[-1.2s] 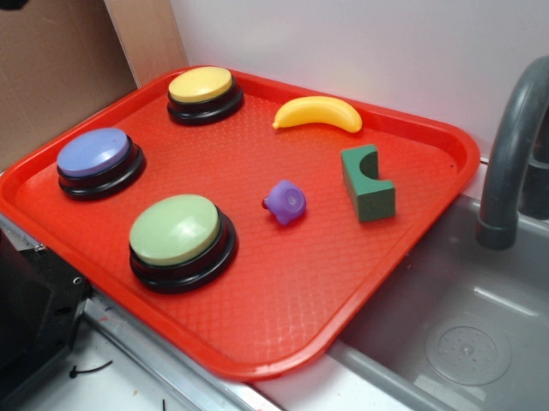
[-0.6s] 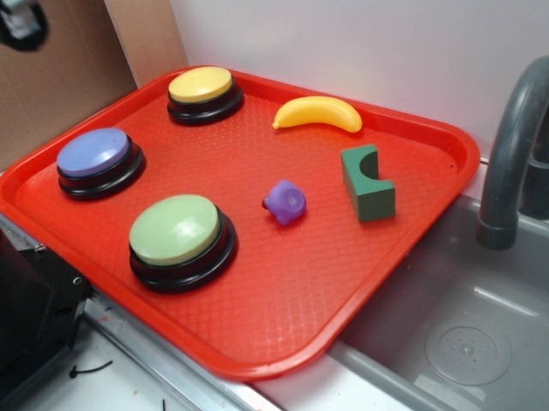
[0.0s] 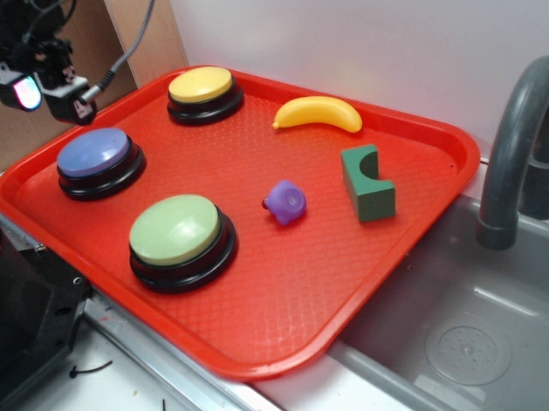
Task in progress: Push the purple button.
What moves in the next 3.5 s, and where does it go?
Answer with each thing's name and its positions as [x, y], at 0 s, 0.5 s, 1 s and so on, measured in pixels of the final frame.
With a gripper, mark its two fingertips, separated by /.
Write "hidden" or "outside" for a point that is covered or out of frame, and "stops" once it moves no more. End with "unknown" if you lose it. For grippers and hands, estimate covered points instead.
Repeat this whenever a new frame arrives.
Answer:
robot's right gripper: [41, 107]/[86, 119] [76, 141]/[117, 158] [67, 129]/[109, 148] [55, 99]/[97, 119] [82, 138]/[121, 158] [74, 132]/[114, 152] [50, 93]/[92, 113] [63, 110]/[103, 131]

